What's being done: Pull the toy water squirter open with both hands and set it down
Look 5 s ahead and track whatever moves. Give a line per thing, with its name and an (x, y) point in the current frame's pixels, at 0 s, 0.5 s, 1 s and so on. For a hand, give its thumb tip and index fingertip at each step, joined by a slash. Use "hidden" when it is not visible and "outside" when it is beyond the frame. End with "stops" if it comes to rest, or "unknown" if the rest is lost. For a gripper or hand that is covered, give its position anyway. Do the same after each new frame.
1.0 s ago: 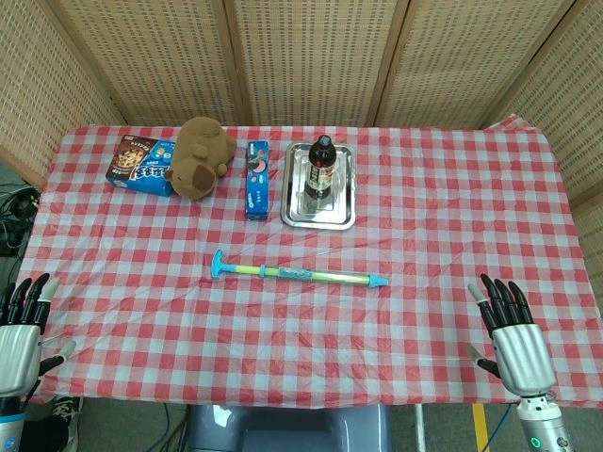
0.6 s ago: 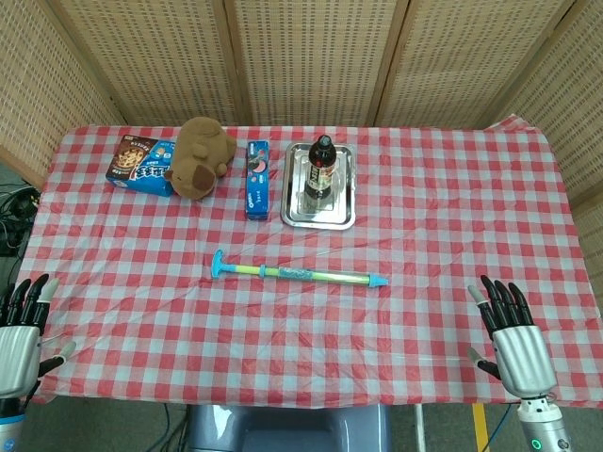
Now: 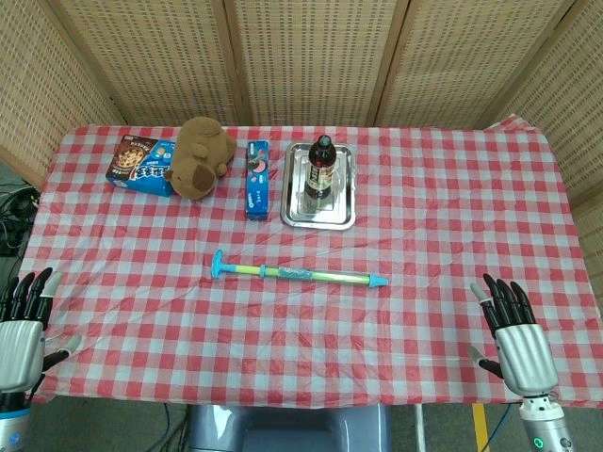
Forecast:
blue and green toy water squirter: (299, 274) (299, 274) (299, 274) (299, 274) (299, 274) (299, 274) (299, 274) (299, 275) (290, 281) (254, 250) (258, 243)
left robot hand: (80, 337)/(60, 273) (122, 308)/(117, 257) (171, 277)/(174, 247) (210, 271)/(218, 243) (235, 278)/(243, 252) (237, 283)/(248, 259) (237, 284)/(248, 261) (236, 283)/(247, 260) (226, 269)/(233, 253) (186, 250)/(189, 235) (186, 243)/(189, 230)
right robot hand: (469, 347)/(472, 284) (469, 344)/(472, 280) (475, 338)/(481, 274) (479, 334)/(488, 269) (479, 333)/(488, 269) (481, 333)/(492, 267) (481, 333)/(492, 268) (480, 334)/(490, 268) (472, 335)/(481, 272) (463, 321)/(467, 274) (423, 298)/(421, 261)

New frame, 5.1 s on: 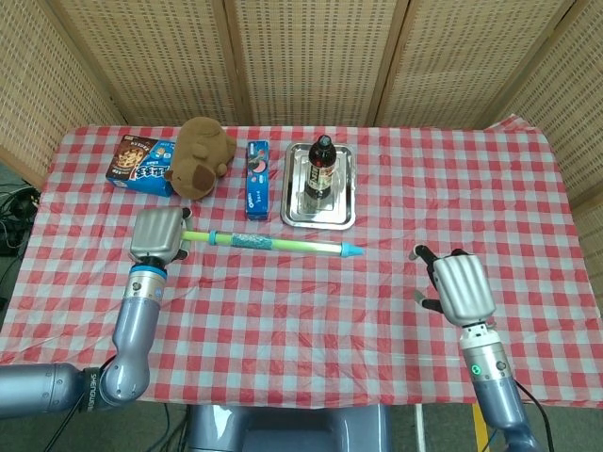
blue and green toy water squirter: (258, 242) (263, 243) (272, 250) (277, 255) (279, 258) (281, 259) (282, 260) (283, 257) (284, 256) (285, 258) (284, 265)
left robot hand: (187, 242)/(189, 229) (192, 245)/(195, 231) (202, 249)/(204, 237) (206, 252)/(209, 242) (209, 255)/(212, 244) (207, 256)/(210, 245) (200, 256)/(202, 245) (177, 256)/(179, 246) (162, 255)/(164, 245) (155, 259)/(158, 249) (155, 265)/(159, 250)
right robot hand: (416, 293)/(412, 258) (383, 283)/(381, 254) (375, 281)/(374, 255) (368, 282)/(367, 256) (367, 280)/(367, 258) (370, 278)/(371, 261) (379, 279)/(381, 262) (402, 274)/(405, 257) (422, 273)/(425, 255) (431, 273)/(434, 249) (431, 277)/(436, 243)

